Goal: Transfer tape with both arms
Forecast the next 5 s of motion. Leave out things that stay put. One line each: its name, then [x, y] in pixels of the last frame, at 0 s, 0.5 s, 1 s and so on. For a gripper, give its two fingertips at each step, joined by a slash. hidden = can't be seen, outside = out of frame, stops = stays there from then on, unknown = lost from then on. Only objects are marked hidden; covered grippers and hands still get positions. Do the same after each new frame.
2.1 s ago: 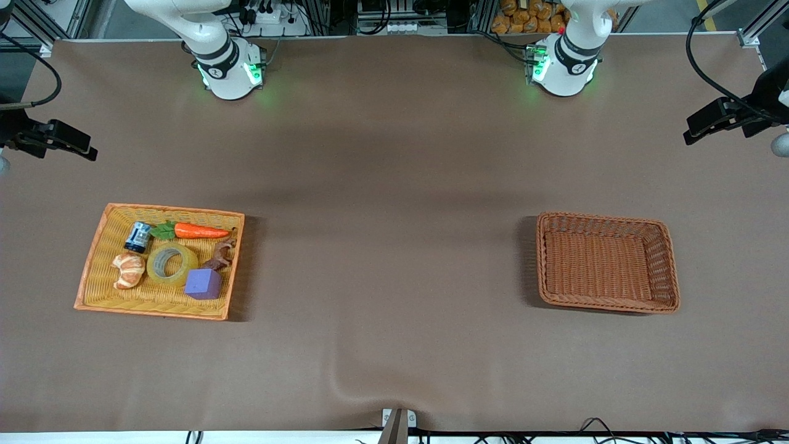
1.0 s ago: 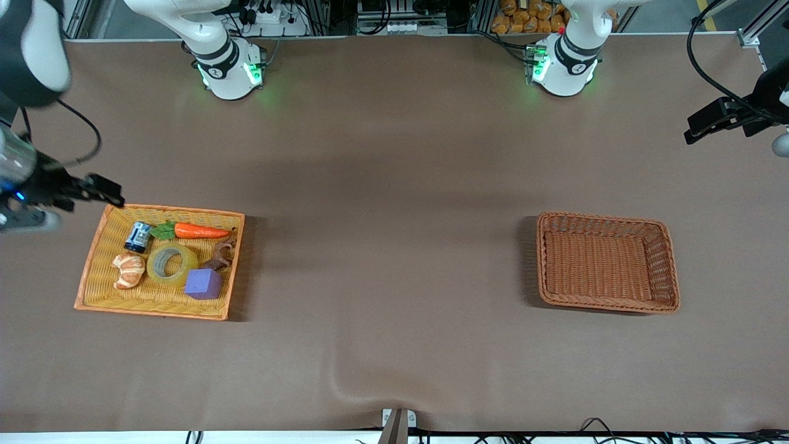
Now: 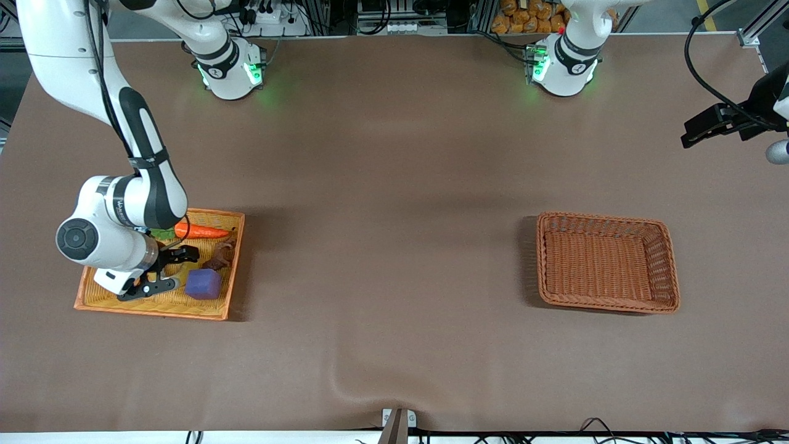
yellow tape roll: [173, 264] [170, 264] [147, 263] [208, 251] [352, 226] [401, 220] stops
robot's left gripper: [686, 144]/[738, 137] [683, 146]/[735, 139] [683, 150]/[734, 143] [683, 150]/[735, 143] [690, 151]/[741, 143] [690, 151]/[741, 143] [684, 152]/[735, 144] [675, 156]/[725, 148] [603, 169]/[649, 164] [533, 172]/[575, 166] [474, 181]/[511, 174]
robot's right gripper: [159, 267]/[192, 258] [175, 257]/[187, 254] [177, 258]/[185, 256] [189, 244]/[198, 241] [368, 215]/[376, 215] [416, 219]/[427, 220] [342, 228]/[380, 230] [194, 211]/[239, 212] [82, 176]/[130, 174] [32, 153]/[83, 152] [30, 148]/[81, 149]

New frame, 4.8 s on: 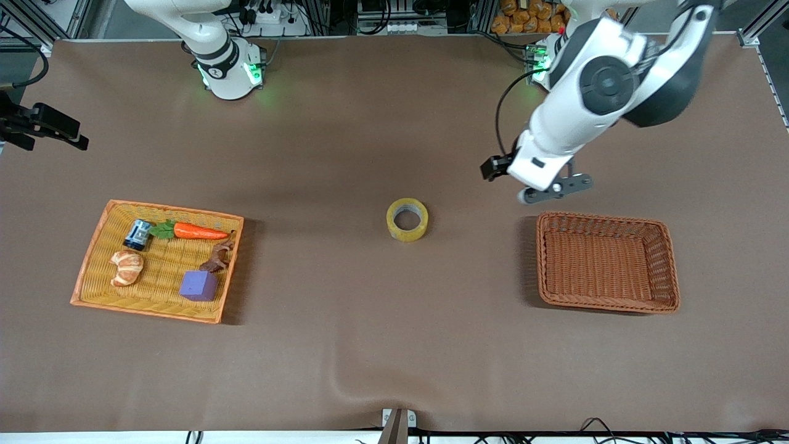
yellow tape roll: [407, 220] [407, 220] [407, 220] [407, 220] [409, 220] [478, 237] [547, 255] [585, 250] [611, 249] stops
robot's left gripper: [492, 176]/[530, 167] [446, 186]/[481, 180] [415, 200]/[447, 193] [405, 214]/[434, 205] [418, 215]/[425, 213] [449, 244]/[456, 241] [559, 253]/[568, 252] [628, 245]/[637, 244] [624, 247]/[632, 246] [628, 255]/[641, 254] [641, 271]/[680, 271]
robot's right gripper: [35, 145]/[85, 145] [28, 159]/[80, 160] [34, 165]/[86, 166] [41, 167]/[91, 167] [39, 167]/[90, 167] [30, 166]/[81, 166] [21, 165]/[71, 167] stops

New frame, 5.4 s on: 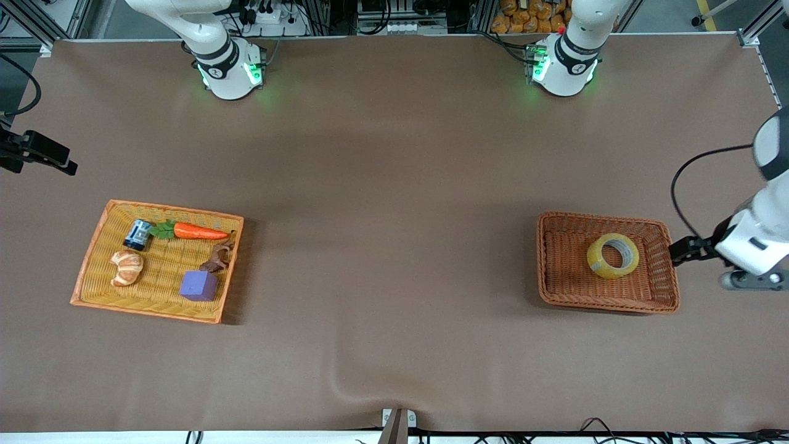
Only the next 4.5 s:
robot's left gripper: [677, 262]/[725, 262] [685, 242]/[736, 242] [681, 241]/[731, 241] [682, 241]/[731, 240] [675, 240]/[722, 236] [669, 236]/[717, 230] [670, 226]/[717, 217] [668, 195]/[714, 187] [670, 174]/[718, 168] [663, 167]/[713, 166]

